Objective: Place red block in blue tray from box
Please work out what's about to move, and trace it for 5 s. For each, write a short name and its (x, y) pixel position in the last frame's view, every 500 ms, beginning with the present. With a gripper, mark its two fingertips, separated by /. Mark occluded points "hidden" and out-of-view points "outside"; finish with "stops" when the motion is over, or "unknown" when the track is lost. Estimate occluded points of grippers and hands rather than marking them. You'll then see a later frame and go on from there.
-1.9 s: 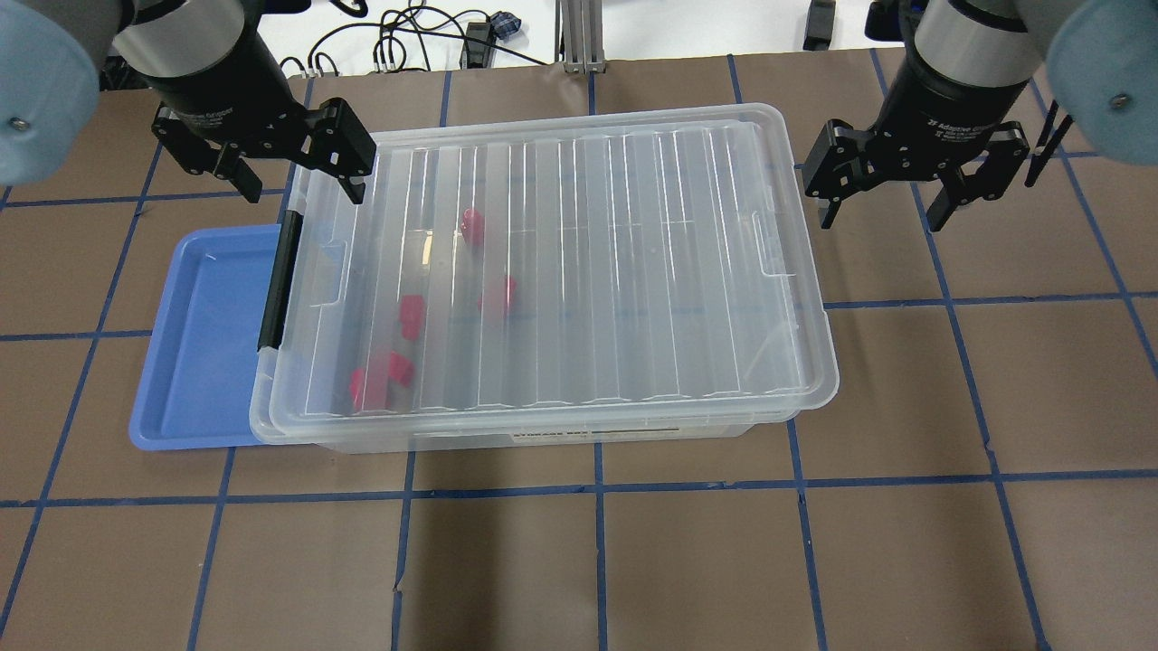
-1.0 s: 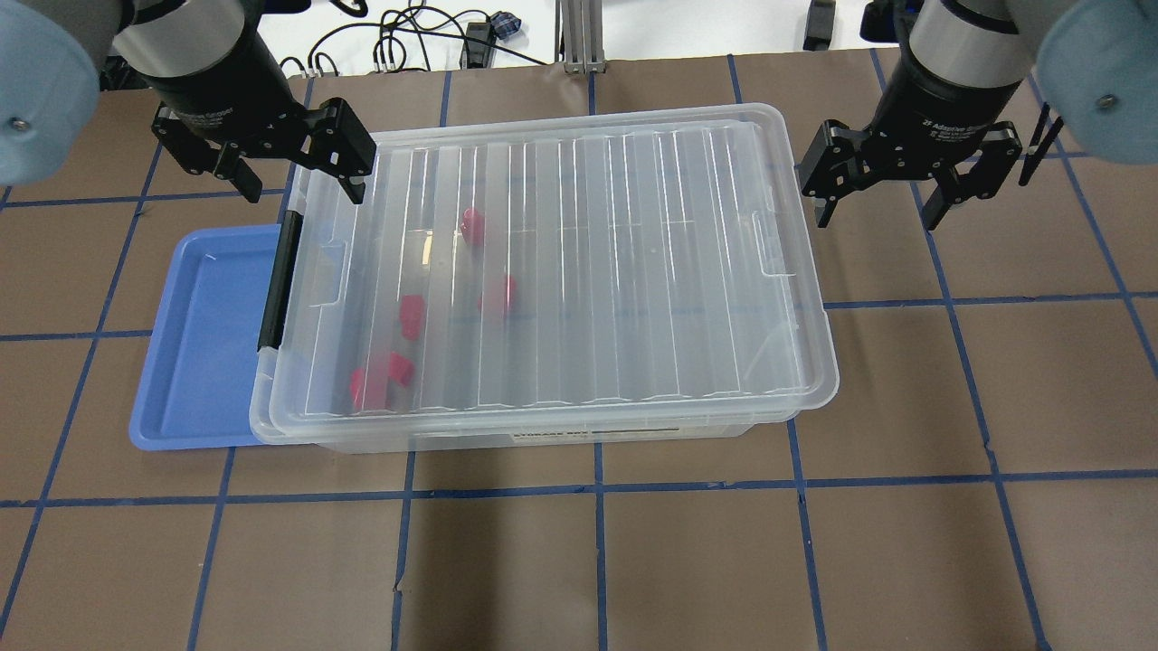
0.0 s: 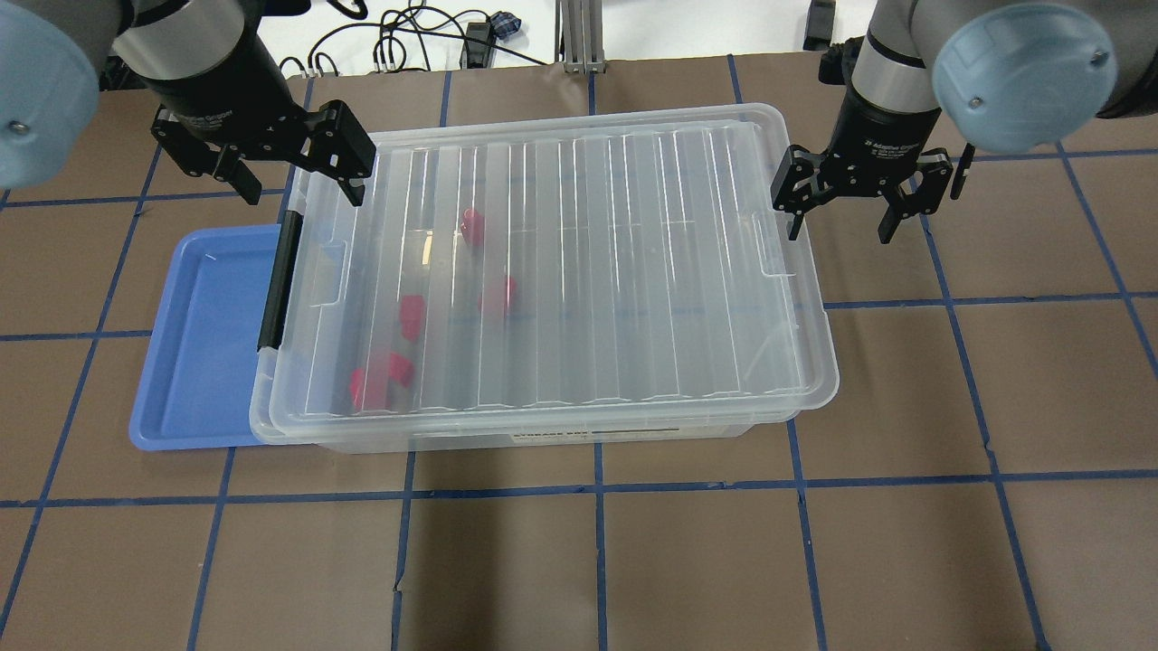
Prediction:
clear plastic box lid: (548, 268) (548, 268) (549, 268) (566, 268) (615, 264) (661, 261) (693, 260) (722, 257) (732, 257) (737, 257) (743, 257)
robot's left gripper: (263, 197)/(357, 197) (263, 197)/(357, 197) (264, 197)/(358, 197) (263, 197)/(357, 197) (264, 196)/(358, 196) (266, 196)/(359, 197) (265, 196)/(359, 196) (266, 196)/(360, 196) (274, 201)/(366, 201) (314, 221)/(394, 221) (340, 258)/(412, 257)
robot's right gripper: (795, 235)/(879, 238) (787, 236)/(868, 239) (788, 242)/(867, 243) (807, 246)/(887, 243) (853, 243)/(935, 234) (903, 237)/(986, 228) (933, 236)/(1017, 223) (964, 231)/(1048, 214) (978, 229)/(1062, 210) (983, 230)/(1067, 210) (989, 223)/(1075, 202)

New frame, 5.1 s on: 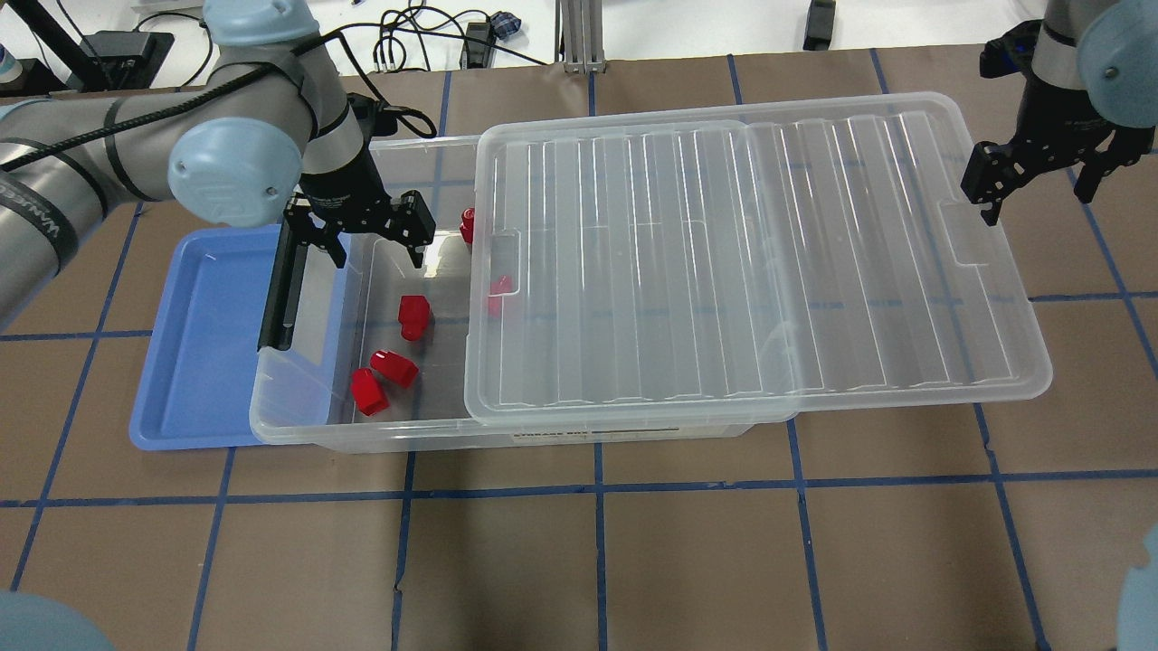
red block: (413, 316) (413, 316) (413, 316) (413, 314) (404, 303) (341, 283) (278, 262) (218, 250) (208, 300) (236, 331) (241, 340)
robot's left gripper: (346, 263)/(417, 262) (363, 284)/(429, 283) (380, 317)/(442, 316) (394, 328)/(443, 327) (403, 305)/(426, 305) (389, 270)/(414, 270) (322, 223)/(350, 221) (205, 255)/(232, 249) (202, 315)/(225, 309) (218, 334)/(241, 327) (172, 283)/(238, 266)
robot's right gripper: (991, 218)/(1078, 198) (997, 189)/(1091, 171) (1005, 172)/(1103, 154) (989, 164)/(1086, 154) (986, 165)/(1083, 156) (985, 174)/(1079, 166) (1029, 190)/(1122, 184) (1035, 200)/(1125, 192) (1022, 216)/(1108, 208) (1013, 227)/(1098, 220) (1008, 229)/(1092, 222)

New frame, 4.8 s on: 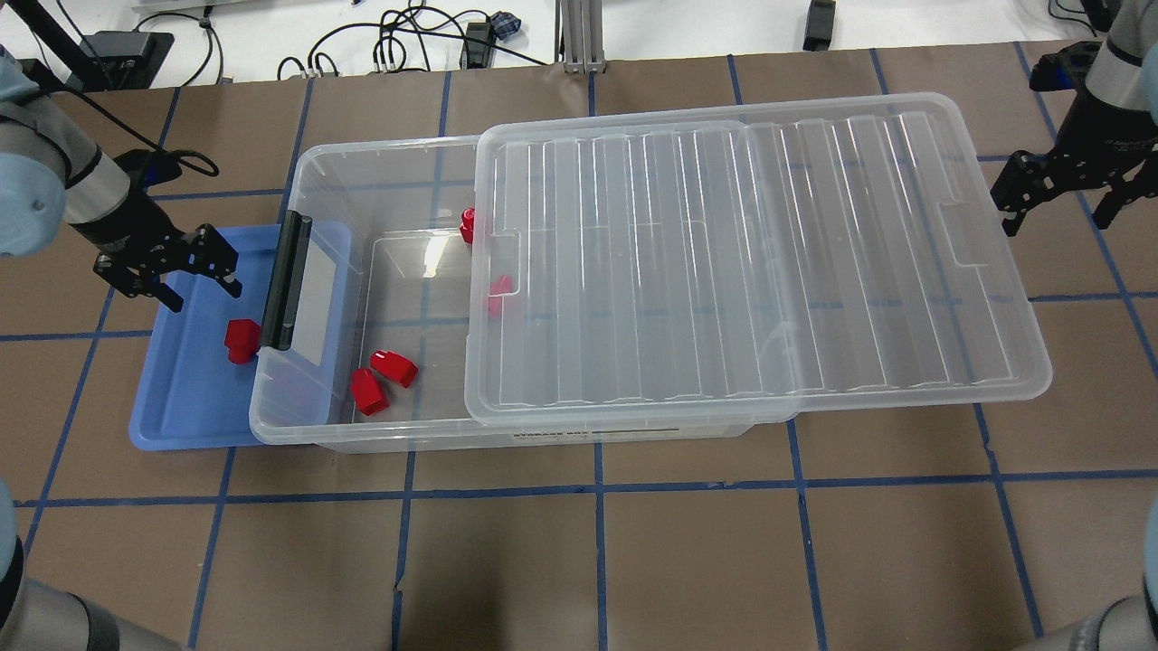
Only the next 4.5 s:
clear plastic box lid: (744, 257) (735, 257) (689, 259) (638, 262) (593, 265) (563, 266) (554, 268) stops
robot's left gripper: (187, 307)/(238, 293) (196, 232)/(275, 219) (260, 207)/(353, 205) (267, 207)/(363, 206) (268, 191)/(363, 190) (271, 201)/(365, 200) (258, 191)/(353, 189) (239, 194)/(334, 189) stops
robot's right gripper: (1011, 229)/(1095, 222) (993, 227)/(1075, 223) (949, 225)/(1028, 223) (899, 226)/(975, 223) (847, 225)/(923, 225) (820, 225)/(896, 226) (815, 224)/(891, 226) (814, 224)/(890, 225) (832, 205)/(915, 205) (852, 218)/(945, 220)

